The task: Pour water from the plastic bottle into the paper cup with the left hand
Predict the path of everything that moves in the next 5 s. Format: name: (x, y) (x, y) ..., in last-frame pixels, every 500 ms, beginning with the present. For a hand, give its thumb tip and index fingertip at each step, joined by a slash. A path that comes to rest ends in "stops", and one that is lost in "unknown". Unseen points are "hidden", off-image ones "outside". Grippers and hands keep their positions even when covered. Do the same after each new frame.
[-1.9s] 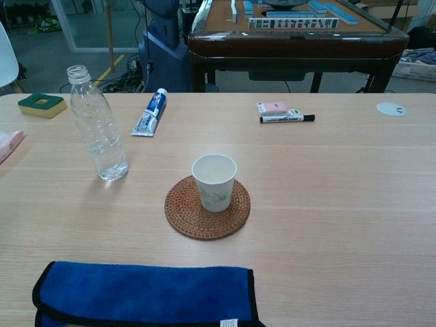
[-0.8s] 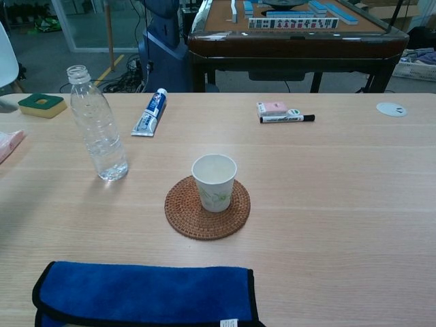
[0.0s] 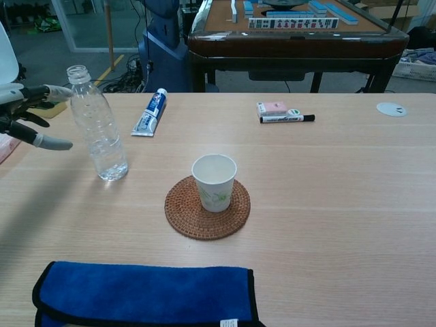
clear plastic bottle: (97, 126) (97, 126) (97, 126) (97, 126) (98, 126) (97, 128) (96, 125) (99, 125) (105, 134) (122, 146) (129, 152)
left robot hand: (72, 145)/(73, 93) (100, 138)/(91, 95) (110, 140)/(102, 102) (117, 137)/(106, 106) (120, 141)/(111, 116) (121, 145)/(112, 126) (123, 139)/(111, 120) (124, 148)/(116, 119) (122, 164)/(121, 128) (131, 175)/(139, 139) (130, 179)/(145, 145)

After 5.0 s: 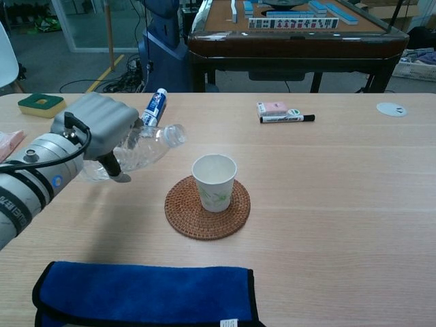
clear plastic bottle: (129, 152) (127, 151) (134, 151) (141, 149) (141, 148) (138, 144) (134, 140) (132, 138) (132, 139) (135, 138) (139, 138)
left robot hand: (130, 179)/(145, 145) (125, 177)/(143, 145) (130, 177)/(147, 146) (134, 176)/(152, 146) (134, 174)/(153, 144) (133, 170)/(153, 142) (127, 166)/(151, 140) (125, 164)/(150, 139) (124, 164)/(150, 141) (127, 164)/(153, 142) (130, 164)/(157, 141)

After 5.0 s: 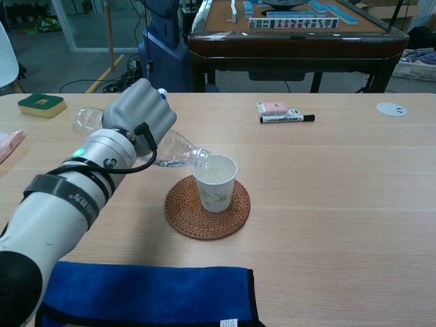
clear plastic bottle: (139, 138) (138, 134) (137, 131) (136, 128) (135, 127) (133, 126) (134, 126) (134, 127) (137, 142) (153, 145) (145, 107)
left robot hand: (130, 164)/(157, 141) (128, 161)/(155, 138) (127, 158)/(154, 135) (125, 156)/(153, 133) (124, 155)/(151, 132) (122, 154)/(150, 131) (122, 154)/(151, 132) (123, 155)/(151, 133) (131, 169)/(156, 143) (150, 175)/(168, 139) (161, 138)/(161, 103)

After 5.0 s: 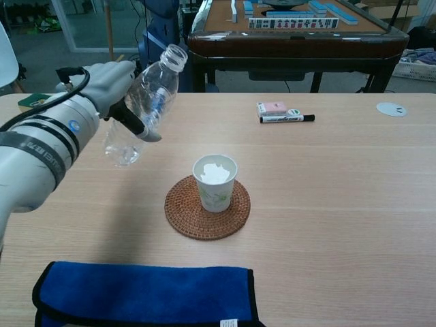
clear plastic bottle: (145, 107) (105, 102) (89, 117) (80, 119) (76, 129) (76, 136) stops
left robot hand: (161, 138)/(161, 103) (131, 127)/(121, 97) (118, 138)/(104, 112) (109, 140)/(95, 116) (106, 148)/(91, 125) (105, 154)/(90, 132) (104, 158)/(90, 135) (102, 160)/(89, 130) (101, 160)/(87, 125) (100, 161)/(84, 120) (96, 163)/(80, 119)

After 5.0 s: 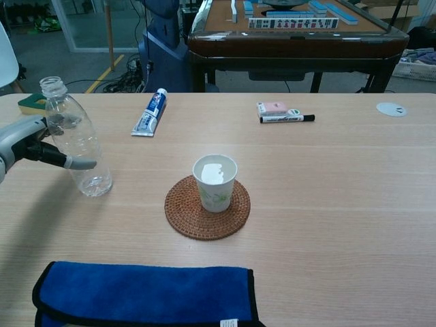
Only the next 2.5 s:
left robot hand: (96, 163)/(80, 119) (87, 161)/(72, 117) (70, 160)/(58, 115) (44, 174)/(43, 114) outside outside

